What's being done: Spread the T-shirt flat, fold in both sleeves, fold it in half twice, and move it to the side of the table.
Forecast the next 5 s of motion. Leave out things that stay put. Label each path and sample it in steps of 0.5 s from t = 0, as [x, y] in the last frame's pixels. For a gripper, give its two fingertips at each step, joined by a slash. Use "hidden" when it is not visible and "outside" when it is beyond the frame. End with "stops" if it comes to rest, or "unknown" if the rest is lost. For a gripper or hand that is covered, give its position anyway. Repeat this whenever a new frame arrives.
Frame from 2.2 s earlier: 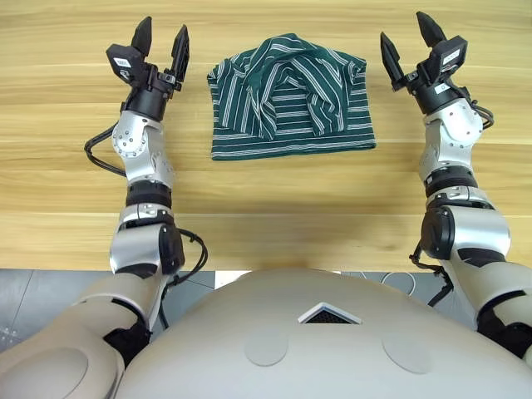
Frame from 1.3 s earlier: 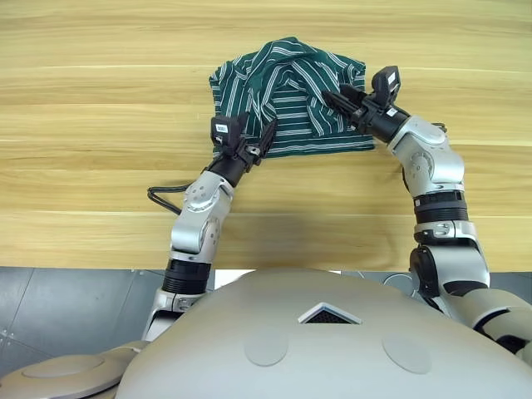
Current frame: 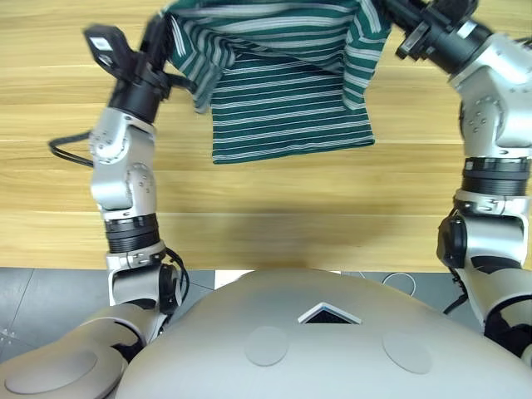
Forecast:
green striped T-shirt: [283, 60] [286, 55] hidden hidden [288, 78] [295, 127] [296, 126] [300, 128] stops
left gripper: [161, 13]/[170, 14] outside outside outside [226, 147]/[226, 156] [215, 200]/[220, 208] [170, 162]/[190, 161] [184, 160]/[201, 159] [193, 156]/[204, 155] [184, 141]/[190, 142] [196, 135]/[201, 136]
right gripper: [376, 0]/[382, 0] outside outside outside [371, 132]/[373, 123] [365, 188]/[369, 172] [338, 127]/[347, 101] [340, 131]/[350, 105] [342, 135]/[351, 108] stops

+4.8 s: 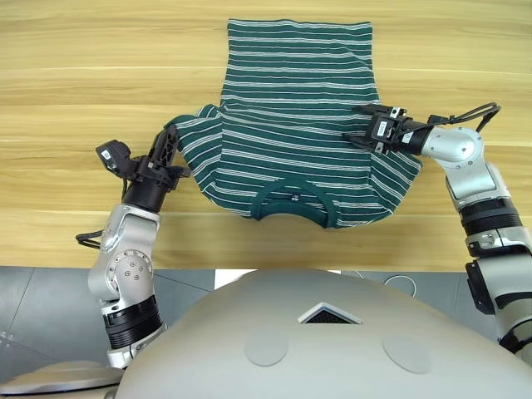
green striped T-shirt: [298, 129] [305, 128] [306, 130] [315, 123] [319, 119] [318, 121] [318, 122] [317, 122] [309, 121] [304, 125] [303, 130]
left gripper: [170, 126]/[175, 126] [234, 148]/[240, 150] [250, 168]/[259, 174] [249, 160]/[259, 170] [248, 163]/[259, 172] [251, 183]/[262, 191] [252, 191]/[263, 199] [251, 191]/[262, 199] [250, 194]/[261, 201] [235, 195]/[246, 203] [209, 203]/[221, 219]
right gripper: [342, 136]/[352, 109] [339, 136]/[349, 109] [336, 137]/[345, 110] [344, 124]/[354, 96] [366, 123]/[381, 101] [393, 138]/[414, 126] [406, 142]/[420, 137] [407, 138]/[412, 133] [383, 158]/[386, 153] [365, 173]/[377, 146] [381, 189]/[387, 151]

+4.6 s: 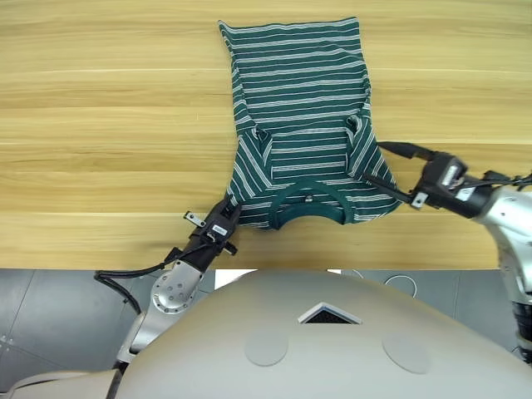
green striped T-shirt: [303, 126] [302, 131] [302, 135] [301, 135] [301, 135] [300, 135] [299, 135] [303, 148] [308, 165] [309, 115] [310, 108]
left gripper: [231, 195]/[242, 203] [203, 205]/[216, 223] [185, 211]/[198, 238] [203, 204]/[212, 233] [221, 198]/[226, 228] [236, 195]/[239, 224] [242, 213]/[243, 222] [241, 218]/[241, 225] [237, 219]/[237, 228] [235, 81]/[238, 91] [236, 64]/[239, 72]
right gripper: [362, 175]/[377, 143] [386, 193]/[389, 153] [402, 207]/[398, 163] [391, 206]/[388, 176] [380, 205]/[379, 189] [372, 204]/[371, 199] [372, 204]/[371, 199] [387, 211]/[386, 205] [407, 219]/[406, 212] [390, 86]/[388, 79] [388, 65]/[386, 58]

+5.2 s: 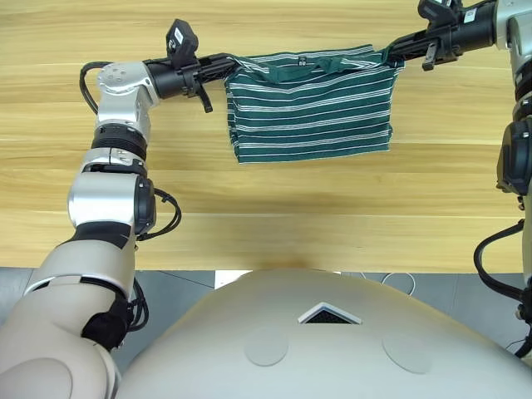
green striped T-shirt: [310, 106] [308, 94] [306, 78] [299, 75] [276, 80] [270, 121] [307, 138] [317, 119] [305, 139] [302, 160] [302, 161]
left gripper: [236, 57]/[239, 65] [231, 43]/[234, 50] [224, 28]/[228, 35] [184, 8]/[203, 10] [167, 11]/[192, 16] [153, 18]/[180, 29] [161, 15]/[191, 33] [196, 31]/[223, 54] [214, 51]/[238, 74] [223, 93]/[238, 118] [234, 155]/[237, 183]
right gripper: [387, 57]/[386, 50] [386, 42]/[385, 35] [387, 22]/[387, 14] [368, 24]/[373, 18] [296, 75]/[305, 56] [277, 145]/[276, 115] [312, 161]/[310, 131] [309, 138]/[315, 111] [295, 158]/[298, 131] [312, 190]/[307, 158] [344, 209]/[333, 169]

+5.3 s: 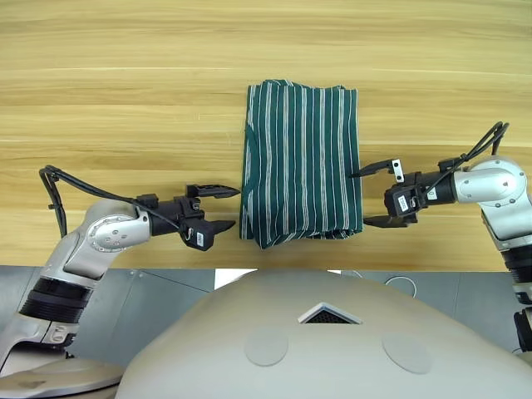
green striped T-shirt: [302, 162] [302, 162] [301, 161] [300, 159] [302, 138] [307, 106] [304, 106] stops
left gripper: [241, 192]/[236, 222] [254, 197]/[247, 228] [255, 203]/[250, 228] [248, 210]/[247, 222] [246, 153]/[247, 161] [248, 60]/[251, 69] [253, 77]/[257, 84] [239, 58]/[250, 68] [237, 59]/[254, 70] [262, 101]/[278, 111] [228, 65]/[248, 75]
right gripper: [362, 220]/[349, 176] [356, 218]/[347, 193] [352, 214]/[347, 201] [349, 210]/[347, 202] [359, 166]/[359, 158] [375, 101]/[376, 90] [356, 99]/[362, 83] [335, 95]/[342, 63] [324, 103]/[332, 65] [328, 131]/[336, 104] [332, 136]/[337, 104]

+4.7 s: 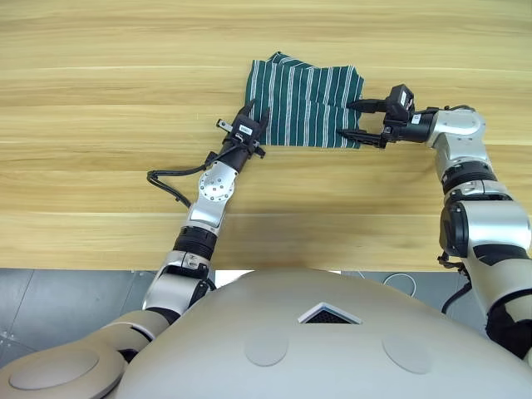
green striped T-shirt: [304, 103] [305, 102] [332, 76] [359, 51] [380, 30] [381, 28] [382, 26] stops
left gripper: [254, 99]/[269, 107] [211, 43]/[234, 54] [176, 39]/[200, 47] [140, 36]/[166, 40] [113, 33]/[140, 36] [117, 37]/[144, 40] [121, 41]/[148, 45] [124, 44]/[150, 47] [126, 45]/[151, 47] [123, 49]/[147, 51] [123, 61]/[144, 61]
right gripper: [337, 131]/[346, 105] [329, 140]/[332, 103] [331, 108]/[344, 79] [333, 76]/[356, 55] [341, 52]/[371, 38] [368, 61]/[396, 48] [396, 70]/[422, 58] [424, 61]/[450, 51] [418, 32]/[451, 21] [394, 19]/[433, 7] [418, 16]/[456, 10]

